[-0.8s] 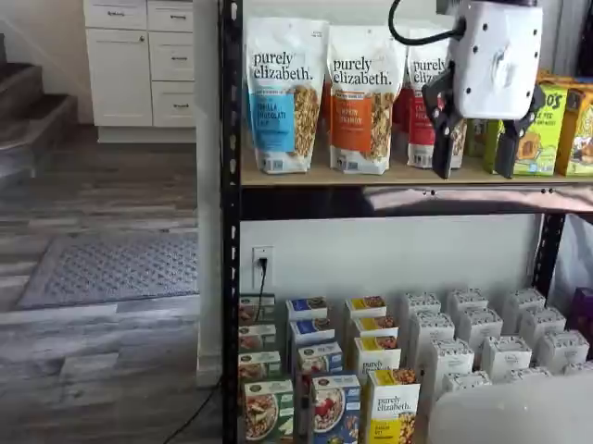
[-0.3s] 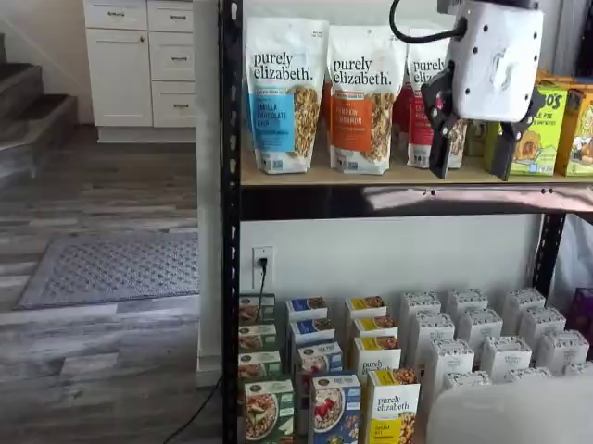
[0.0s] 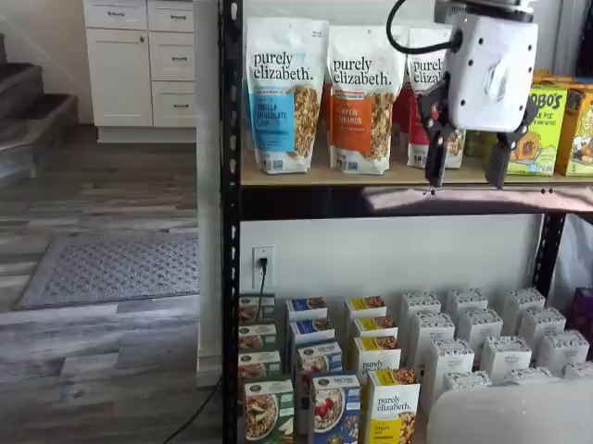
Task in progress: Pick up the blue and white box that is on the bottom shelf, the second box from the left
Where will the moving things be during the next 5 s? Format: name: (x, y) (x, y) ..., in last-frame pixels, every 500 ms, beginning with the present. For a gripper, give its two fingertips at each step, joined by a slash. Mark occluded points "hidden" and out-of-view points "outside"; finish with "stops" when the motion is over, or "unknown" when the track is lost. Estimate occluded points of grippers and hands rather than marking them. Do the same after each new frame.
white gripper with black fingers: (435, 185)/(496, 187) (423, 209)/(481, 211) (411, 234)/(467, 235) (399, 259)/(453, 258) (387, 284)/(439, 282) (374, 308)/(424, 306) (361, 330)/(409, 328) (350, 344)/(397, 342) (342, 353)/(387, 351) (336, 360)/(379, 358) (332, 368)/(374, 366)

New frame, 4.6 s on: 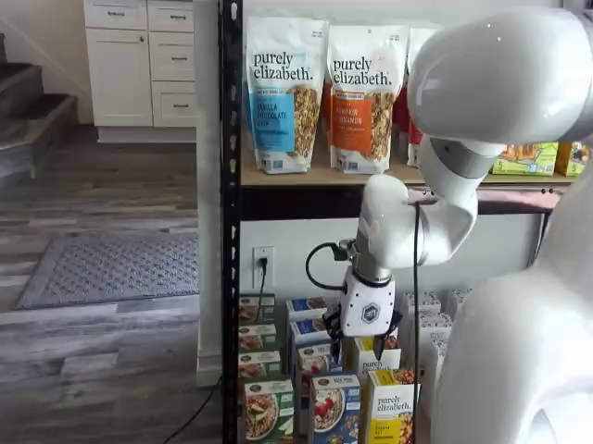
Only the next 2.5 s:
white gripper with black fingers: (335, 362)/(378, 360) (331, 370)/(373, 368) (328, 379)/(369, 376) (326, 385)/(367, 382) (327, 389)/(366, 386) (327, 394)/(366, 390)

